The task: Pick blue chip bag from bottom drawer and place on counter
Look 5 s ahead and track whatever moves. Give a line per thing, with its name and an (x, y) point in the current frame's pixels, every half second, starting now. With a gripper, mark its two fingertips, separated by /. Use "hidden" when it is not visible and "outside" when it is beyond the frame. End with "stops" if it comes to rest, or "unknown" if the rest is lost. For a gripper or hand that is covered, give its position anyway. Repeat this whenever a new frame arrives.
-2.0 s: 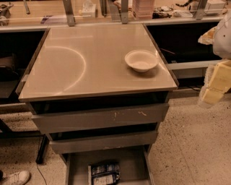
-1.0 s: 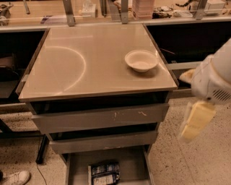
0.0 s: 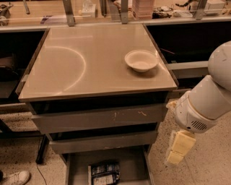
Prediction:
robot gripper with yellow fingers: (170, 165)/(167, 106) (155, 175)/(157, 122) (146, 181)/(150, 133) (140, 183)/(144, 139) (130, 184)/(136, 144) (124, 184)/(129, 149) (119, 184)/(125, 152) (115, 184)/(120, 157) (111, 184)/(114, 160) (106, 184)/(109, 160) (102, 184)/(106, 158)

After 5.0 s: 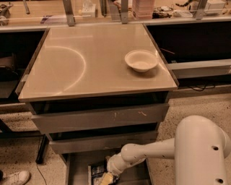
robot gripper with yellow fingers: (102, 184)/(106, 158) (100, 184)/(104, 159) (99, 184)/(104, 159) (100, 184)/(104, 160) (102, 184)/(106, 161) (104, 184)/(107, 161) (105, 184)/(107, 162) (102, 183)/(105, 166) (100, 181)/(102, 171) (100, 179)/(102, 174) (105, 178)/(107, 173)

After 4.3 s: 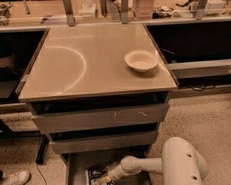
blue chip bag: (100, 179) (105, 178) (110, 177) (114, 176) (116, 179) (118, 181) (119, 181) (119, 181) (117, 180) (109, 175) (97, 168)
robot gripper with yellow fingers: (99, 180)/(101, 174) (104, 178)/(106, 173) (109, 177)/(111, 173) (112, 176)/(114, 172) (114, 178)/(116, 174) (116, 181)/(118, 176) (117, 181)/(118, 176) (117, 181)/(118, 176) (115, 179)/(117, 174) (108, 173)/(110, 168) (95, 166)/(97, 161)

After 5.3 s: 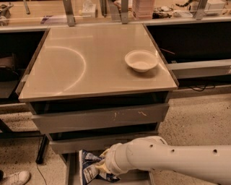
blue chip bag: (97, 168) (93, 161) (90, 153) (86, 144) (82, 133) (79, 117) (75, 94) (70, 75) (64, 61) (62, 59) (62, 63)
robot gripper with yellow fingers: (95, 166)/(97, 161) (91, 158)/(93, 152) (88, 150)/(90, 144) (85, 142)/(87, 135) (81, 131)/(83, 124) (77, 115)/(79, 107) (72, 91)/(73, 85) (66, 71)/(68, 66) (60, 57)/(63, 52) (57, 55)/(60, 51) (58, 59)/(60, 54)

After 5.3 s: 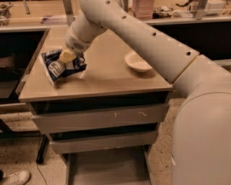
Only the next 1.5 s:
blue chip bag: (62, 65) (64, 65) (66, 64) (67, 64)
robot gripper with yellow fingers: (59, 60)/(61, 56) (60, 67)/(63, 53) (61, 73)/(66, 51) (62, 77)/(67, 50)

